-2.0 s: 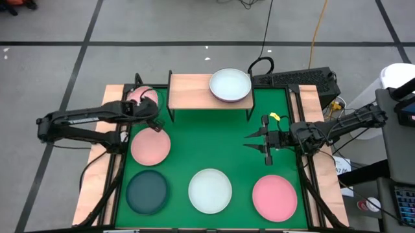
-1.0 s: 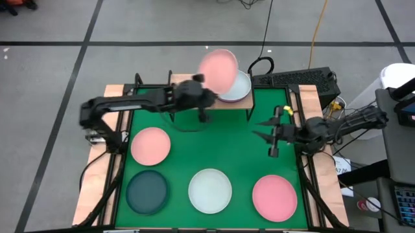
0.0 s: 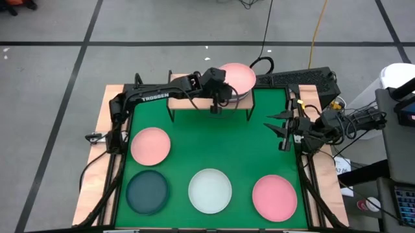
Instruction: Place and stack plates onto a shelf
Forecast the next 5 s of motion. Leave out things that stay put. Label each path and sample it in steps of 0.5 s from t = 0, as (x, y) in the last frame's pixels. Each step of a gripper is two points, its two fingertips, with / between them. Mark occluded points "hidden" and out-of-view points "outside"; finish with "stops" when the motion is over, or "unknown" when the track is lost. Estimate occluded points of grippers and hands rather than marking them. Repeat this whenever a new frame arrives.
bright pink plate: (274, 198) (274, 198) (274, 198) (274, 198) (274, 198) (274, 198) (274, 198) (274, 198) (274, 198) (274, 197) (265, 194)
robot's left gripper: (230, 92)/(230, 95) (226, 84)/(226, 94) (232, 83)/(232, 95) (240, 95)/(240, 107) (247, 114)/(246, 126) (235, 112)/(235, 124) (208, 108)/(210, 117) (204, 114)/(205, 122) (189, 116)/(190, 125) (185, 116)/(186, 124) (185, 115)/(186, 124)
robot's right gripper: (265, 123)/(266, 117) (265, 123)/(266, 117) (263, 125)/(264, 119) (260, 131)/(261, 125) (258, 142)/(258, 137) (259, 148)/(258, 143) (260, 148)/(259, 143) (258, 163)/(257, 158) (268, 175)/(267, 171) (271, 179)/(271, 175) (266, 176)/(266, 176)

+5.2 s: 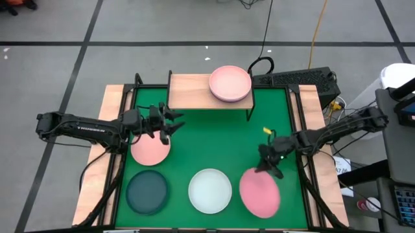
bright pink plate: (259, 193) (227, 141) (210, 129) (192, 97) (190, 83) (191, 81) (190, 81) (190, 82) (191, 78) (191, 75) (191, 74)
robot's left gripper: (184, 114)/(185, 123) (174, 90)/(178, 100) (169, 83)/(172, 92) (164, 79)/(169, 87) (164, 80)/(168, 88) stops
robot's right gripper: (254, 172)/(254, 172) (234, 119)/(234, 119) (217, 107)/(217, 107) (204, 78)/(204, 78) (203, 67)/(203, 67) (203, 66)/(203, 66) (205, 67)/(205, 67) (205, 68)/(205, 68) (204, 70)/(206, 68) (202, 82)/(203, 79) (201, 93)/(201, 89)

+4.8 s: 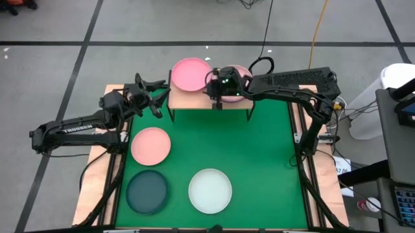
bright pink plate: (191, 74) (191, 74) (191, 74) (191, 74) (191, 74) (190, 74) (190, 77) (190, 82) (190, 86) stops
robot's left gripper: (166, 81)/(171, 89) (169, 83)/(174, 91) (189, 86)/(193, 95) (192, 86)/(195, 95) (190, 88)/(192, 96) (193, 94)/(193, 95) (194, 100)/(194, 100) (193, 101)/(193, 102) (194, 104)/(194, 105) stops
robot's right gripper: (202, 92)/(202, 89) (203, 92)/(203, 89) (231, 106)/(231, 101) (263, 126)/(263, 121) stops

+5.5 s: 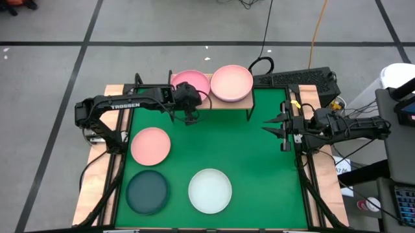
robot's left gripper: (197, 103)/(197, 104) (201, 100)/(201, 102) (201, 100)/(201, 102) (201, 99)/(201, 101) (201, 100)/(201, 102) (185, 119)/(186, 121) (177, 148)/(177, 155) (174, 152)/(176, 161) (169, 157)/(172, 165) (169, 156)/(172, 164) (173, 157)/(176, 165)
robot's right gripper: (262, 127)/(262, 123) (262, 127)/(262, 123) (271, 127)/(270, 123) (286, 128)/(286, 124) (273, 132)/(273, 128) (272, 133)/(271, 129) (273, 138)/(272, 134) (271, 140)/(270, 136) stops

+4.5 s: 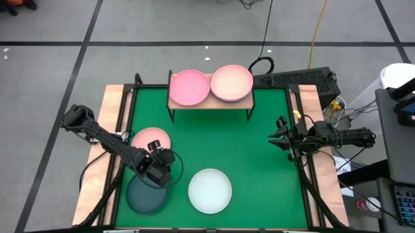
light pink plate: (150, 146) (150, 146) (150, 146) (150, 146) (150, 146) (150, 146) (150, 146) (150, 145) (150, 144) (160, 140) (172, 117)
robot's left gripper: (169, 156)/(172, 164) (173, 157)/(176, 165) (174, 157)/(177, 165) (174, 154)/(177, 163) (175, 152)/(178, 160) (172, 153)/(175, 161) (165, 155)/(168, 163) (160, 157)/(164, 164) (157, 156)/(161, 162) (161, 158)/(161, 159) (179, 138)/(180, 139)

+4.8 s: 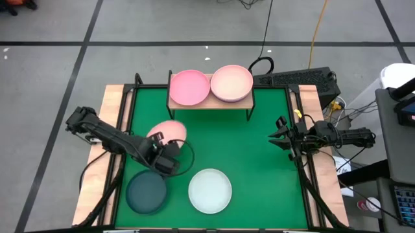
light pink plate: (166, 137) (182, 87) (193, 79) (191, 85) stops
robot's left gripper: (171, 154)/(171, 155) (187, 109)/(187, 109) (194, 95)/(194, 95) (192, 102)/(193, 103) (191, 97)/(192, 104) (196, 107)/(199, 116) (193, 135)/(196, 144) (174, 160)/(177, 168) (176, 151)/(179, 159) (177, 129)/(181, 136) (179, 122)/(183, 129)
robot's right gripper: (270, 140)/(268, 137) (270, 140)/(268, 137) (270, 140)/(268, 137) (269, 140)/(268, 137) (269, 140)/(268, 137) (269, 141)/(268, 137) (269, 143)/(267, 140) (269, 145)/(267, 142) (260, 148)/(259, 145) (247, 162)/(245, 159) (241, 180)/(239, 175)

